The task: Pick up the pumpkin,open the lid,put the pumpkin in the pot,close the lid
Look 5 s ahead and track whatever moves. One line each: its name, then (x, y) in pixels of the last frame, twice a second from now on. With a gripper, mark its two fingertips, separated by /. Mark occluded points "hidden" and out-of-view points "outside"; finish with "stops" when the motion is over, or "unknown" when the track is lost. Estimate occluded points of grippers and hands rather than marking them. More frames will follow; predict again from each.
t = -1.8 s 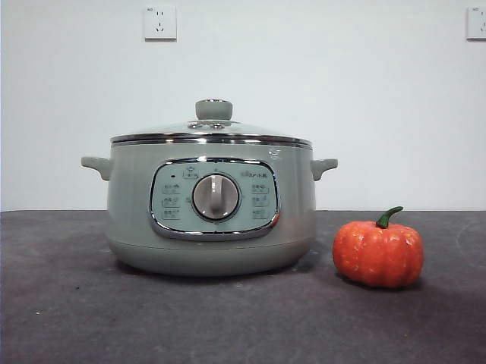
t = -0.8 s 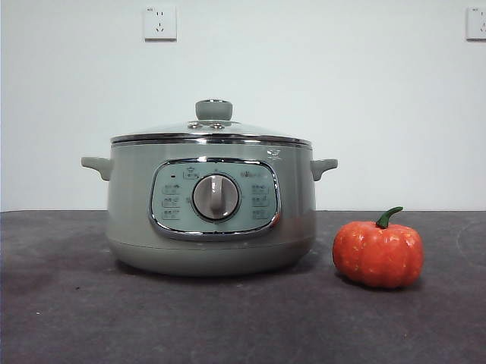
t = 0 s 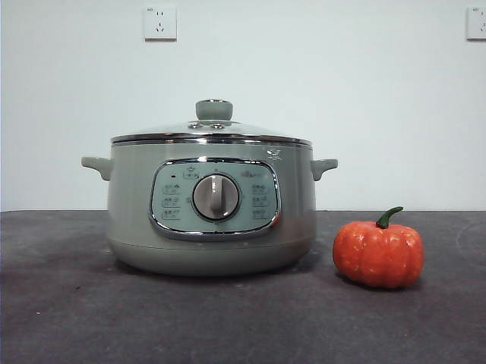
orange pumpkin with green stem: (378, 251) (378, 251) (378, 251) (378, 228) (398, 127) (434, 20) (437, 13) (436, 12) (428, 12) (347, 37) (241, 71)
glass pot lid with green knob: (211, 126) (211, 126) (211, 126) (211, 126) (211, 126) (211, 126) (211, 126) (211, 126) (194, 91) (169, 41) hidden
left gripper: outside outside outside outside outside (148, 49)/(195, 32) (189, 101)/(231, 88) (198, 122)/(236, 119) (180, 79)/(215, 76) (153, 21)/(191, 16) outside
right gripper: outside outside (361, 198)/(423, 211) (353, 227)/(417, 228) (378, 122)/(440, 132) outside outside outside outside (325, 25)/(382, 50) (216, 108)/(264, 127)

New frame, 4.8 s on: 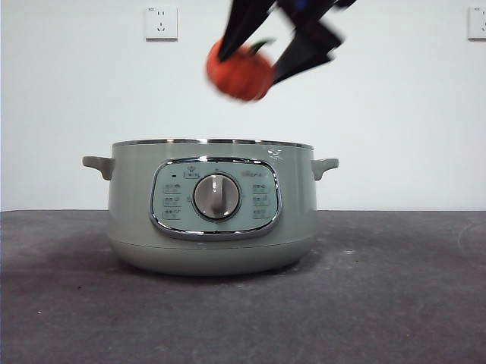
glass pot lid with green knob: hidden hidden hidden (131, 11) (193, 88) (208, 116) (210, 123) stops
left gripper: outside outside outside outside (179, 71)/(214, 67) (197, 104)/(230, 101) (199, 117)/(232, 115) (199, 120)/(233, 118) (194, 116)/(233, 111) (168, 64)/(217, 44) outside
right gripper: (221, 61)/(270, 85) (206, 186)/(254, 196) (196, 179)/(260, 191) outside outside outside outside outside outside outside outside

